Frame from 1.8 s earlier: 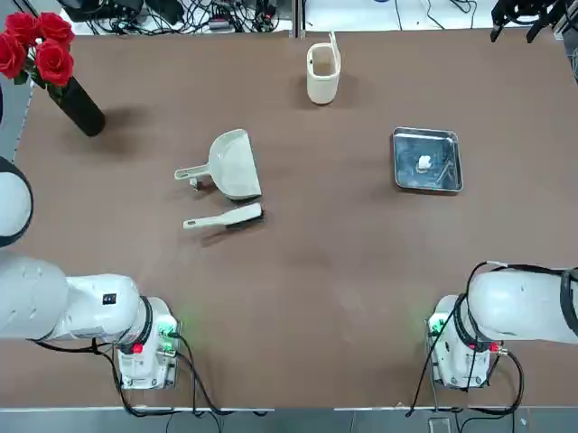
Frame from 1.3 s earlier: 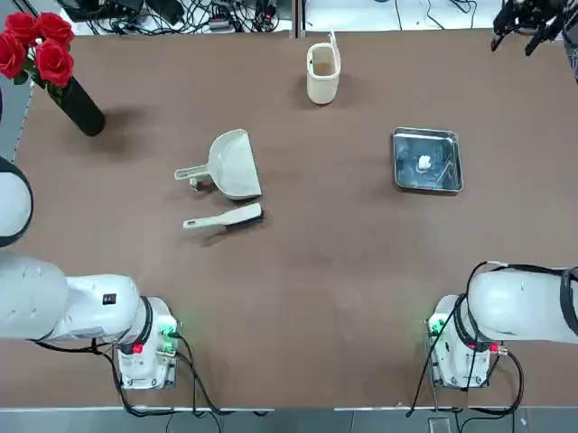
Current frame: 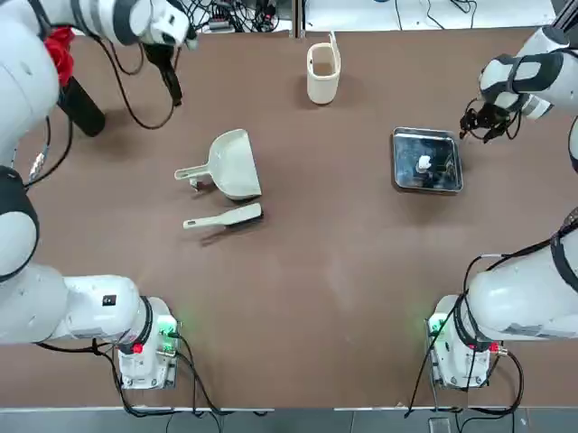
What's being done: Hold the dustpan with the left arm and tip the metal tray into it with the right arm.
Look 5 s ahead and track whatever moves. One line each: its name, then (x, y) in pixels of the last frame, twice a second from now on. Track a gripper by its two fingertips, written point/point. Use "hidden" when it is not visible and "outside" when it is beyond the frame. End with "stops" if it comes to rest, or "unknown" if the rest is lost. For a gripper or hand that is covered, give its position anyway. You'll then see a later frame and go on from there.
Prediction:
pale green dustpan: (228, 166) (228, 166) (228, 166) (228, 166) (228, 165) (228, 163) (229, 157) (239, 152) (258, 152) (276, 155) (289, 162)
metal tray: (427, 161) (427, 161) (427, 161) (427, 161) (426, 161) (422, 158) (421, 146) (424, 127) (421, 110) (405, 101) (389, 105)
crumpled white paper ball: (424, 163) (424, 163) (424, 163) (424, 163) (422, 163) (418, 162) (417, 149) (420, 131) (417, 115) (399, 106) (375, 107)
left gripper: (177, 106)/(179, 96) (187, 150)/(188, 139) (192, 172)/(192, 159) (194, 181)/(193, 167) (194, 182)/(193, 169) (193, 178)/(192, 167) (194, 169)/(194, 158) (204, 162)/(204, 151) (224, 164)/(223, 154) (243, 171)/(241, 160) (257, 177)/(256, 167)
right gripper: (461, 137)/(484, 143) (452, 147)/(471, 154) (449, 154)/(465, 160) (449, 157)/(463, 161) (450, 158)/(460, 160) (447, 154)/(455, 155) (448, 140)/(456, 139) (453, 121)/(461, 119) (452, 104)/(460, 101) (437, 92)/(445, 89) (422, 91)/(430, 88)

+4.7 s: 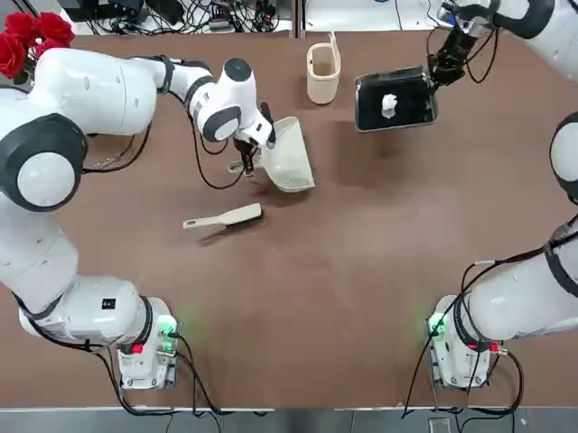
pale green dustpan: (282, 157) (293, 166) (305, 175) stops
metal tray: (396, 99) (385, 109) (375, 118) (370, 132) (366, 138) (362, 142) (358, 146) (353, 151) (348, 154) (348, 149) (351, 141)
crumpled white paper ball: (389, 104) (366, 110) (343, 116) (336, 131) (333, 137) (331, 140) (329, 144) (325, 147) (321, 146) hidden hidden
left gripper: (249, 173)/(247, 162) (263, 180)/(261, 169) (276, 187)/(275, 176) stops
right gripper: (428, 88)/(436, 86) (418, 93)/(426, 90) (408, 97)/(415, 95) (400, 104)/(408, 102) (392, 107)/(399, 106) (383, 108)/(391, 109) (374, 110)/(382, 111) (361, 116)/(369, 118) (361, 118)/(368, 119) (363, 113)/(370, 113) (364, 106)/(371, 106)

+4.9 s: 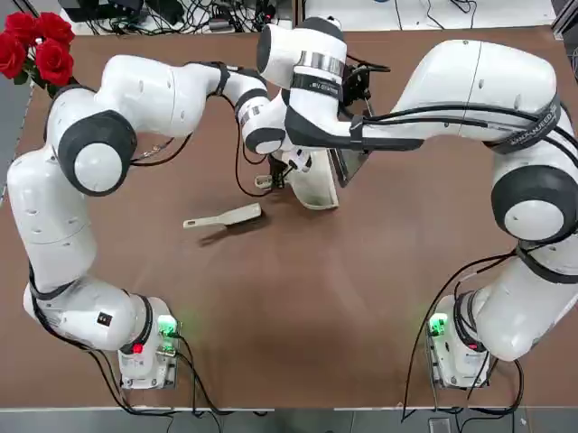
pale green dustpan: (308, 175) (307, 175) (302, 169) (295, 154) (281, 127) (261, 102) (246, 82) (233, 60) (235, 48) (252, 31) (263, 25)
metal tray: (350, 142) (354, 138) (354, 131) (371, 100) (397, 73) (419, 79) (430, 107) (440, 136) (431, 155) (427, 160) (427, 160)
crumpled white paper ball: hidden hidden hidden hidden (263, 104) (250, 95) (233, 77) (218, 57) (220, 44) hidden hidden
left gripper: (278, 189)/(276, 178) (277, 189)/(275, 178) (274, 182)/(273, 171) (266, 167)/(265, 156) (248, 140)/(247, 129) (226, 119)/(225, 108) (211, 104)/(209, 94) (199, 87)/(196, 77) (204, 68)/(201, 58) (223, 46)/(219, 36) (234, 40)/(229, 31)
right gripper: (364, 106)/(371, 106) (365, 103)/(372, 102) (369, 93)/(377, 92) (387, 57)/(395, 57) (424, 36)/(432, 35) (454, 55)/(462, 53) (464, 92)/(472, 91) (469, 129)/(478, 128) (454, 152)/(466, 150) (454, 147)/(466, 153) (468, 130)/(485, 136)

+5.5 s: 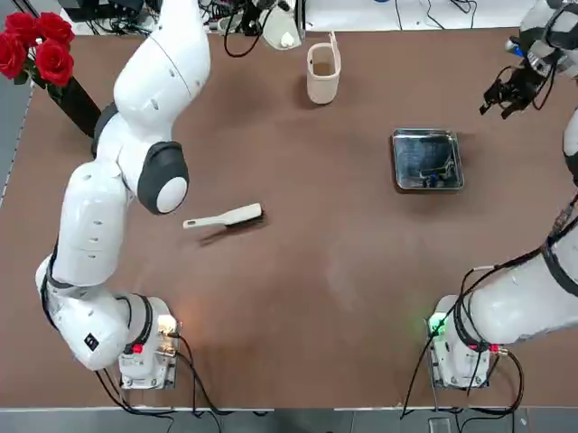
pale green dustpan: (274, 20) (281, 21) (288, 16) (294, 12) (297, 12) (299, 13) (300, 14) (302, 18) (303, 32) (297, 32) (287, 51)
left gripper: (246, 34)/(240, 25) (255, 33)/(250, 23) (262, 29)/(257, 19) (269, 27)/(265, 18) (274, 29)/(272, 20) (277, 31)/(278, 22) (280, 34)/(284, 25) (282, 39)/(287, 30) (281, 59)/(285, 50) (277, 63)/(279, 53) (263, 75)/(265, 65)
right gripper: (481, 114)/(504, 118) (493, 76)/(522, 78) (500, 44)/(534, 45) (501, 33)/(536, 33) (499, 37)/(535, 36) (496, 43)/(531, 42) (493, 49)/(528, 48) (493, 49)/(528, 47) (491, 49)/(526, 47) stops

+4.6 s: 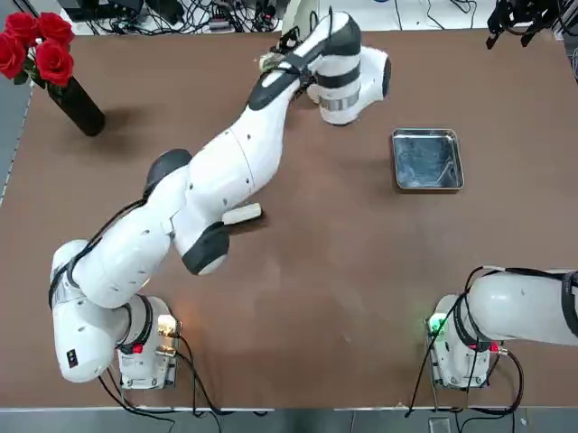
pale green dustpan: (296, 32) (285, 56) (274, 79) (263, 102) (252, 123) (240, 143) (234, 157) (235, 162) stops
left gripper: (275, 62)/(278, 52) (260, 79)/(261, 68) (244, 95)/(245, 84) (230, 112)/(230, 101) (217, 130)/(217, 119) (204, 149)/(205, 137) (198, 162)/(199, 150) (203, 171)/(204, 156) (203, 163)/(204, 150) (177, 117)/(195, 119) (143, 62)/(173, 68)
right gripper: (489, 49)/(524, 46) (492, 44)/(528, 42) (496, 39)/(531, 38) (498, 35)/(534, 34) (499, 32)/(536, 32) (500, 29)/(537, 30) (499, 30)/(536, 30) stops

